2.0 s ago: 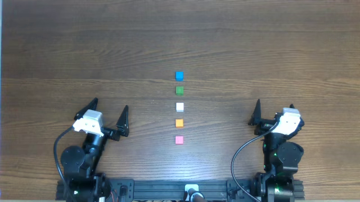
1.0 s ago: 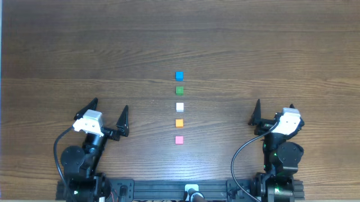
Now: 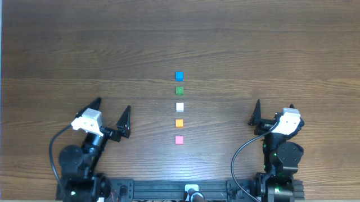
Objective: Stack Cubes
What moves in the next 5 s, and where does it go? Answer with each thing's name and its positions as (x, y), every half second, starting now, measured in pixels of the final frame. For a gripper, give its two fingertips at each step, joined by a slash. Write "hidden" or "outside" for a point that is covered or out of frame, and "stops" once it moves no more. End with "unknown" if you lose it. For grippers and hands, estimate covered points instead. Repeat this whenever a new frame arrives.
robot's left gripper: (98, 99)/(126, 106) (116, 102)/(141, 111) (144, 122)/(172, 120) (170, 138)/(198, 133) (170, 141)/(196, 136) (165, 142)/(190, 136) (167, 140)/(189, 136) (170, 139)/(188, 138) (175, 140)/(183, 140) (176, 140)/(182, 140) (179, 117)/(185, 116)

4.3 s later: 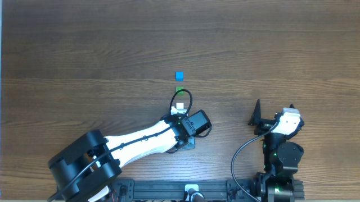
robot's left gripper: (176, 140)/(182, 140) (173, 138)/(178, 137) (177, 103)/(183, 102) (178, 107)/(184, 107) (175, 107)/(180, 107) stops

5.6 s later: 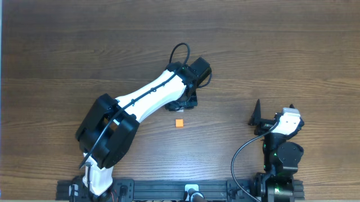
robot's left gripper: (174, 106)/(183, 105) (169, 115)/(194, 113) (169, 129)/(190, 127) (171, 127)/(185, 125) (174, 126)/(182, 125) (175, 126)/(180, 125) (182, 116)/(187, 116) (178, 101)/(183, 100) (175, 106)/(181, 105) stops

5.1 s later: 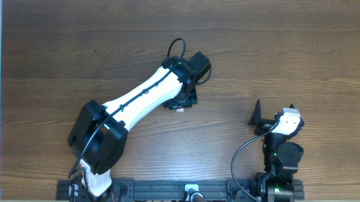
robot's left gripper: (176, 105)/(181, 104) (176, 105)/(182, 104) (176, 105)/(182, 104) (169, 103)/(193, 100) (151, 55)/(175, 43) (104, 18)/(134, 8) (51, 17)/(87, 9) (61, 64)/(97, 66) (77, 91)/(111, 96) (87, 99)/(118, 105) (98, 98)/(127, 107)

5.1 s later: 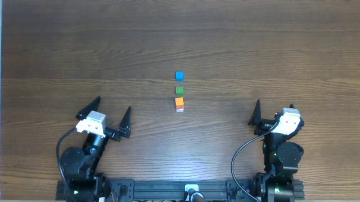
robot's right gripper: (260, 100)/(290, 105) (260, 100)/(290, 105) (260, 100)/(290, 104) (251, 102)/(280, 103) (257, 92)/(291, 90) (226, 77)/(257, 73) (177, 85)/(204, 81) (169, 83)/(194, 80) (170, 89)/(194, 88) (173, 90)/(192, 89) (177, 91)/(185, 90)

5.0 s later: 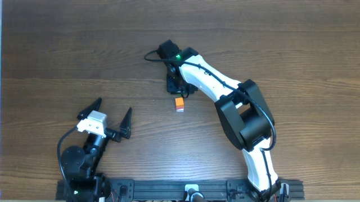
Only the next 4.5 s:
robot's right gripper: (177, 91)/(185, 90) (178, 92)/(182, 91) (180, 93)/(184, 92) (179, 79)/(184, 78) (175, 94)/(180, 94) (179, 100)/(183, 100) stops

